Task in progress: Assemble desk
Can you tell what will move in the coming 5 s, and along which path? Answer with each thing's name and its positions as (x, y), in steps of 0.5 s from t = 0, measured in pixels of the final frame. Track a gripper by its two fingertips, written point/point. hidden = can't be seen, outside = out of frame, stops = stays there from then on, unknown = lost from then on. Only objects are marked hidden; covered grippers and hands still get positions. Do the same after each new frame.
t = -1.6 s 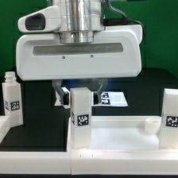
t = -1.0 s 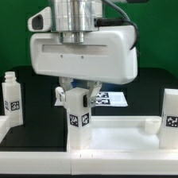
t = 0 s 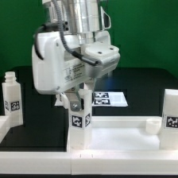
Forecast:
gripper: (86, 102)/(79, 107) (89, 101)/(78, 109) (83, 97)/(89, 105) (70, 98)/(96, 104) (76, 100)/(85, 103) (82, 99)/(78, 104) (83, 92)/(76, 98) (95, 71)/(87, 77) (103, 69)/(98, 75) (119, 66)/(117, 73) (116, 83)/(116, 93)

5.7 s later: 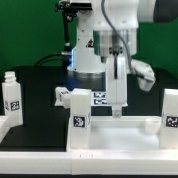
white desk top: (124, 139) (123, 138) (122, 137) (118, 134) (114, 128) (112, 124) (117, 123) (113, 120) (101, 118) (91, 119) (96, 124)
white desk leg: (80, 119) (78, 118) (76, 117) (89, 116) (114, 115) (138, 114) (155, 106) (155, 97) (144, 89) (131, 89) (132, 93)
white desk leg: (171, 120) (169, 120) (166, 120) (161, 113) (153, 101) (145, 89) (127, 84) hidden hidden hidden (60, 86)
gripper: (119, 100)/(119, 111) (121, 117)/(121, 130) (121, 121)/(122, 126) (115, 117)/(116, 118) (98, 114)/(99, 115) (83, 113)/(85, 113) (78, 116)/(81, 116) (78, 120)/(80, 120) (78, 125)/(79, 124) (89, 136)/(90, 134) (82, 136)/(82, 134)

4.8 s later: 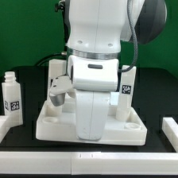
white desk top: (91, 122) (103, 127) (112, 133) (104, 131) (123, 135) (124, 138) stops
white desk leg: (126, 92) (141, 95) (151, 99) (140, 99) (157, 101) (156, 104) (155, 103) stops
white desk leg: (56, 86) (66, 88) (74, 95) (67, 96) (82, 94) (81, 103) stops
gripper: (84, 137)/(84, 135) (97, 142)/(97, 140) (103, 146)/(103, 145) (94, 144)/(94, 142) (116, 151)/(116, 149) (117, 151)/(117, 148) (116, 138)/(117, 123) (101, 105)/(120, 97) (78, 63)/(107, 60) (76, 62)/(110, 61) (77, 50)/(108, 50)

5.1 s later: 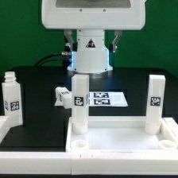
white desk leg: (13, 101) (13, 101) (13, 101) (13, 101) (13, 101) (13, 101) (13, 101) (13, 101) (11, 102) (6, 105) (1, 107)
gripper: (76, 50)/(107, 51) (58, 70)/(86, 69) (58, 80)/(85, 79) (56, 95)/(80, 95) (55, 98)/(78, 99) (57, 100)/(75, 100) (59, 99)/(68, 100) (56, 98)/(65, 99) (50, 96)/(68, 98) (57, 97)/(76, 99) (58, 98)/(77, 100)

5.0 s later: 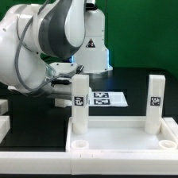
white desk leg: (67, 97) (67, 97) (68, 97) (70, 90) (81, 74) (92, 61) (95, 62) (103, 64) (120, 66) (134, 72) (169, 87)
gripper: (58, 98)/(77, 100) (60, 98)/(78, 101) (62, 98)/(76, 101) (64, 93)/(72, 94) (62, 76)/(71, 76) (88, 54)/(100, 53) (88, 55)/(100, 54) (88, 55)/(102, 54) (115, 55)/(132, 54) (127, 61)/(144, 60) (162, 75)/outside

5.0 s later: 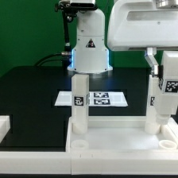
white desk leg: (169, 87) (174, 103) (174, 109) (174, 113) (174, 115) (174, 117) (174, 117) (174, 117) (174, 117) (172, 115) (171, 118)
gripper: (162, 75)/outside (168, 91)/outside (170, 99)/outside (168, 105)/outside (169, 106)/outside (157, 105)/outside (157, 99)/outside (168, 102)/outside (171, 102)/outside (168, 95)/outside (165, 98)/(173, 103)

